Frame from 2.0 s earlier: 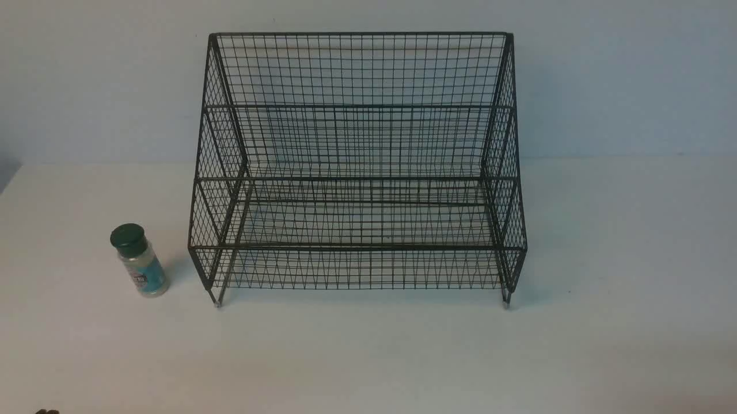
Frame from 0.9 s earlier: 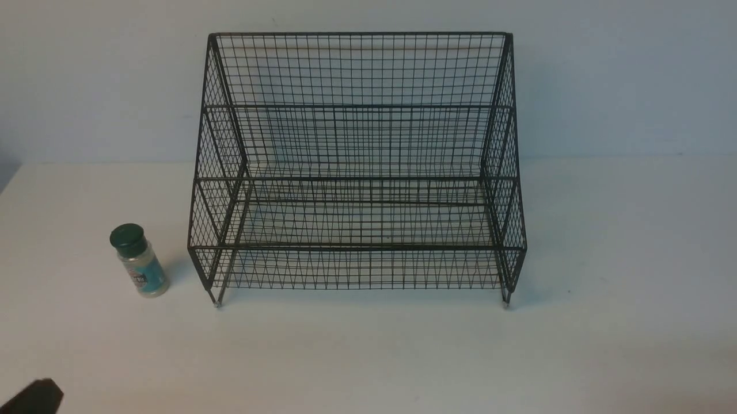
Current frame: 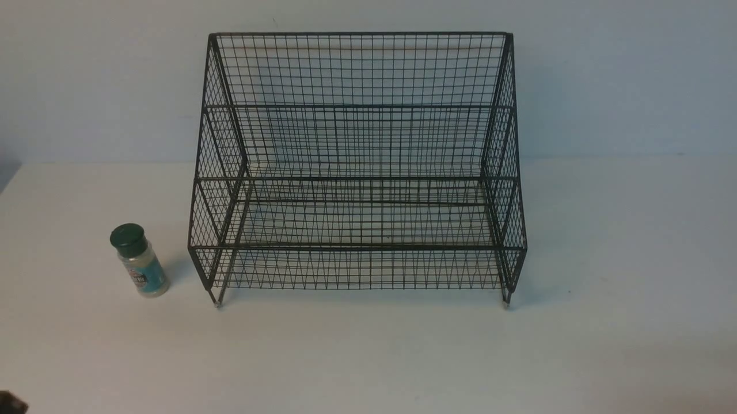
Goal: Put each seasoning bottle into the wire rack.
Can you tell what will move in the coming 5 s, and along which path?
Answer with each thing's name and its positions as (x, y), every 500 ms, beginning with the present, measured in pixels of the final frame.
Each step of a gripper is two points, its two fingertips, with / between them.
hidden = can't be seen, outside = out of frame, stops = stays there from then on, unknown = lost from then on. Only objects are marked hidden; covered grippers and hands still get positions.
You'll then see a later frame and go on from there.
seasoning bottle with green cap: (140, 261) (140, 261) (140, 261) (140, 261) (140, 261) (140, 261) (139, 260) (123, 243) (125, 197) (205, 182) (271, 183)
robot's left gripper: outside (11, 153)/(12, 153) (50, 148)/(51, 148) (88, 177)/(106, 177) (95, 222)/(147, 218) (100, 234)/(152, 230) (111, 237)/(151, 235) (107, 221)/(138, 220) (54, 156)/(94, 156) (181, 153)/(216, 158) (263, 148)/(293, 154)

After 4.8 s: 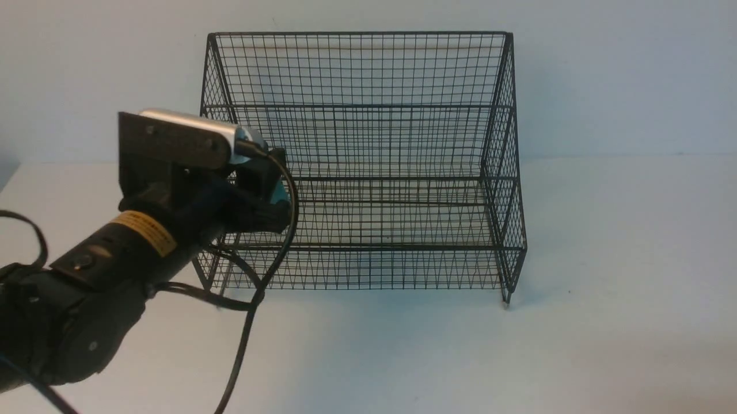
seasoning bottle with green cap: (264, 175) (283, 195) (294, 214) (294, 229) stops
robot's left gripper: (248, 151)/(279, 157) (277, 180)/(305, 185) (284, 204)/(311, 210) (274, 202)/(317, 213) (203, 144)/(229, 151) (3, 185)/(3, 185) outside (25, 395)/(25, 395) outside stops

